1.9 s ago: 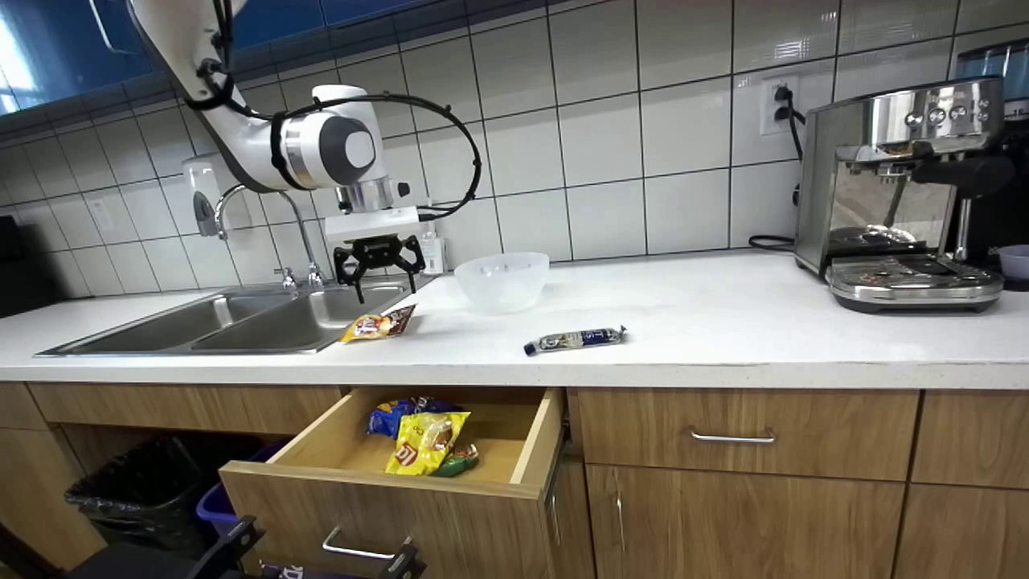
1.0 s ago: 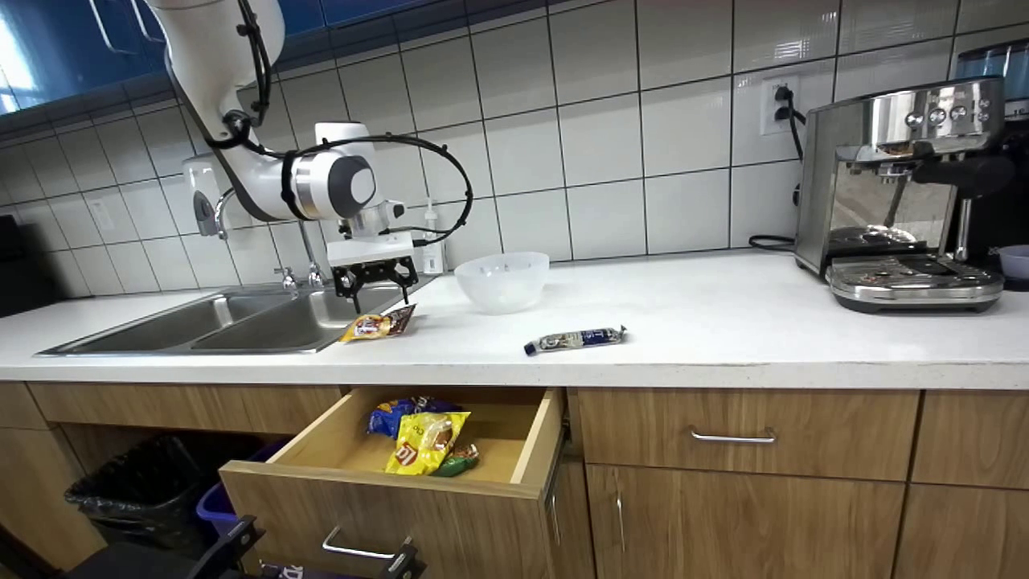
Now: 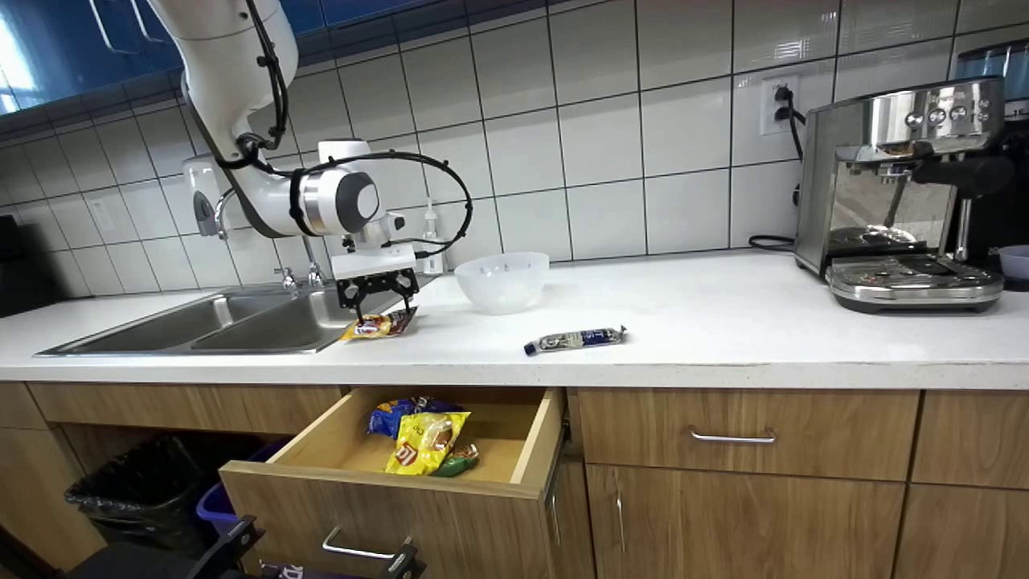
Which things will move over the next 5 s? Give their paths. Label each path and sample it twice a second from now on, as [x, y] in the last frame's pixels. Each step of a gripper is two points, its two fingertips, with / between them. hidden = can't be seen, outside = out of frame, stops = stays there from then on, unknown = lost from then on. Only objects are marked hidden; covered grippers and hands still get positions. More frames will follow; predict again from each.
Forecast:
brown and orange Fritos chip bag: [378, 325] [380, 325] [383, 327] [382, 329] [378, 335] [379, 341] [375, 351] [370, 362] [376, 392] [383, 412] [383, 412]
gripper: [407, 312]/[365, 322] [408, 314]/[366, 324] [412, 315]/[370, 326] [412, 317]/[370, 329] [409, 323]/[365, 335] [413, 329]/[366, 342] [408, 337]/[359, 348] [403, 345]/[353, 356] [406, 355]/[352, 368] [398, 342]/[340, 355] [394, 325]/[334, 337]

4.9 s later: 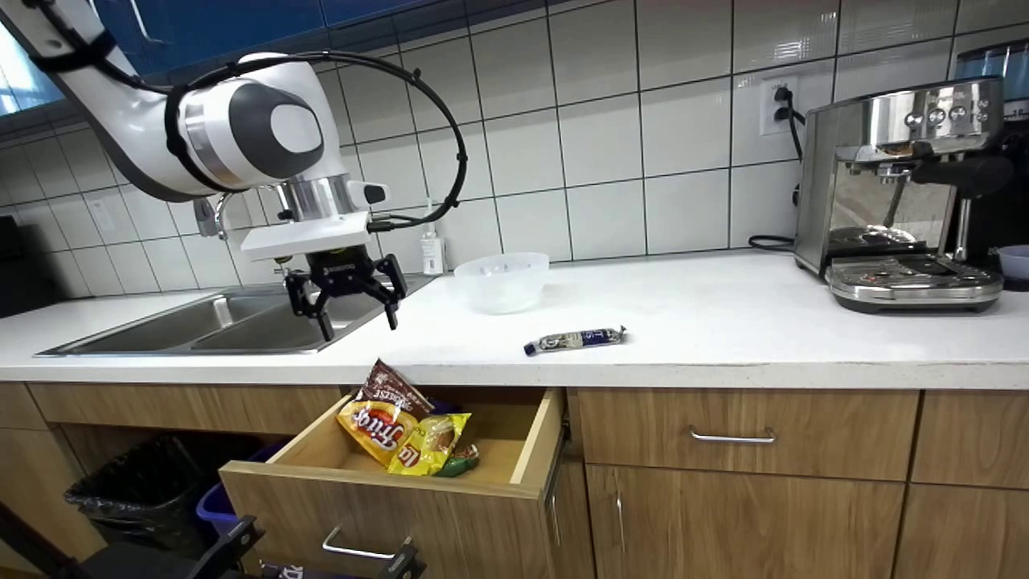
brown and orange Fritos chip bag: [383, 412] [383, 412] [383, 412] [383, 412] [383, 412] [381, 413] [378, 416] [375, 418] [373, 422] [395, 436] [380, 452]
gripper: [393, 327]/[333, 339] [392, 329]/[332, 340] [393, 336]/[336, 347] [383, 347]/[328, 357] [378, 357]/[323, 366] [379, 359]/[324, 368] [377, 363]/[321, 373] [373, 376]/[314, 386] [370, 380]/[309, 392] [377, 375]/[313, 387] [386, 367]/[321, 378]

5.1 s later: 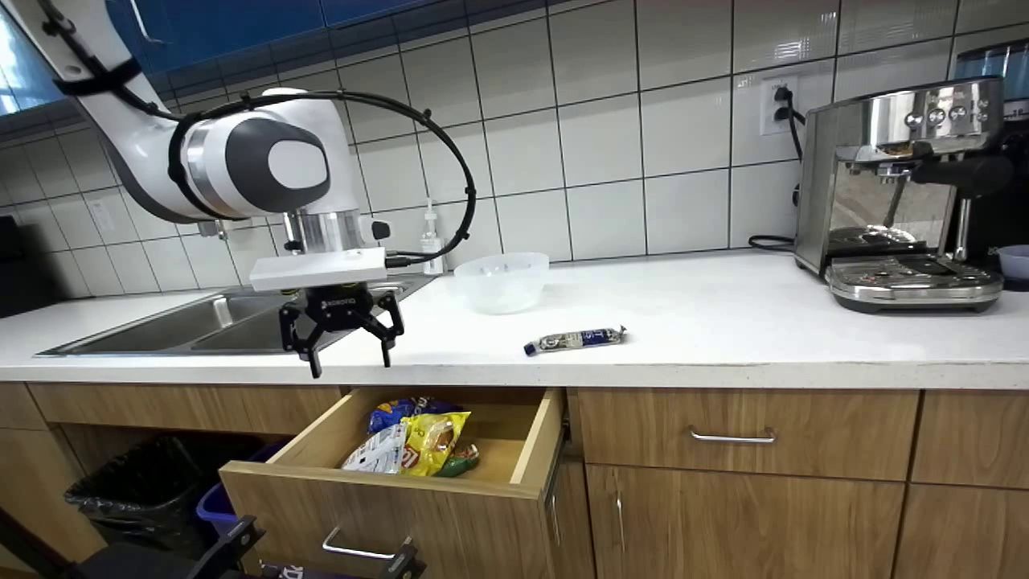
gripper: [386, 364]/[321, 376] [392, 348]/[328, 359] [404, 340]/[342, 350] [404, 340]/[342, 350] [403, 343]/[341, 353] [408, 354]/[344, 363] [408, 364]/[342, 373] [404, 374]/[335, 382] [394, 403]/[322, 408] [385, 439]/[311, 442] [380, 464]/[304, 465]

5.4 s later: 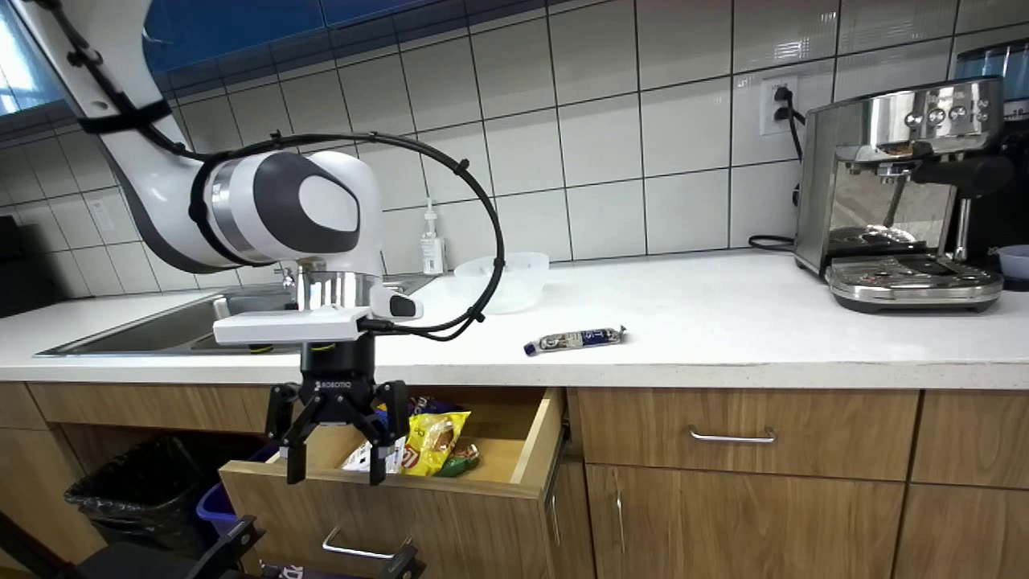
brown and orange Fritos chip bag: [378, 454] [378, 454] [379, 452] [386, 444] [393, 437] [398, 432] [401, 430] [406, 426] [413, 419] [421, 410] hidden
wooden drawer with metal handle: [405, 486] [405, 486] [407, 484] [413, 478] [419, 470] [424, 466] [426, 463] [429, 459] [434, 453] [442, 444] [451, 435]
yellow Lay's chip bag: [428, 444] [428, 444] [429, 442] [435, 434] [442, 427] [446, 422] [448, 420] [452, 416] [455, 413] hidden hidden
gripper: [376, 482]/[298, 482] [383, 505]/[303, 510] [398, 499]/[321, 510] [408, 485]/[336, 494] [426, 473]/[361, 477] [438, 467]/[377, 470] [441, 463]/[381, 465] [450, 449]/[391, 451] [456, 437]/[398, 441] [467, 421]/[413, 424] [478, 405]/[427, 408]

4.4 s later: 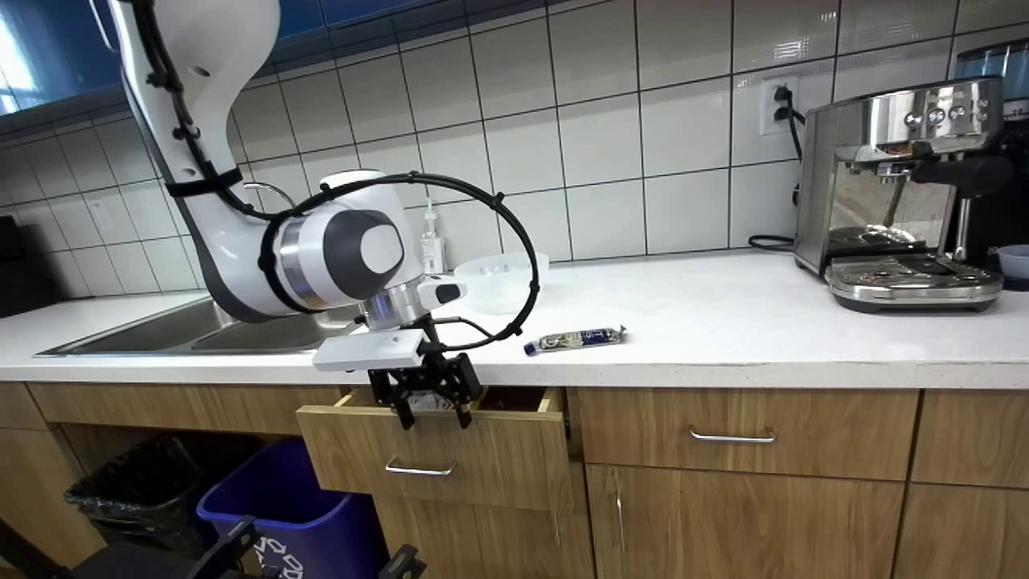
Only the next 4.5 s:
wooden drawer with metal handle: [441, 445] [450, 436] [456, 430] stops
gripper: [464, 424]/[409, 428] [476, 408]/[424, 411] [483, 397]/[434, 401] [479, 398]/[430, 401] [470, 405]/[420, 407] [455, 406]/[402, 406] [445, 383]/[390, 384] [426, 352]/[371, 355] [405, 323]/[349, 329] [398, 316]/[341, 322]

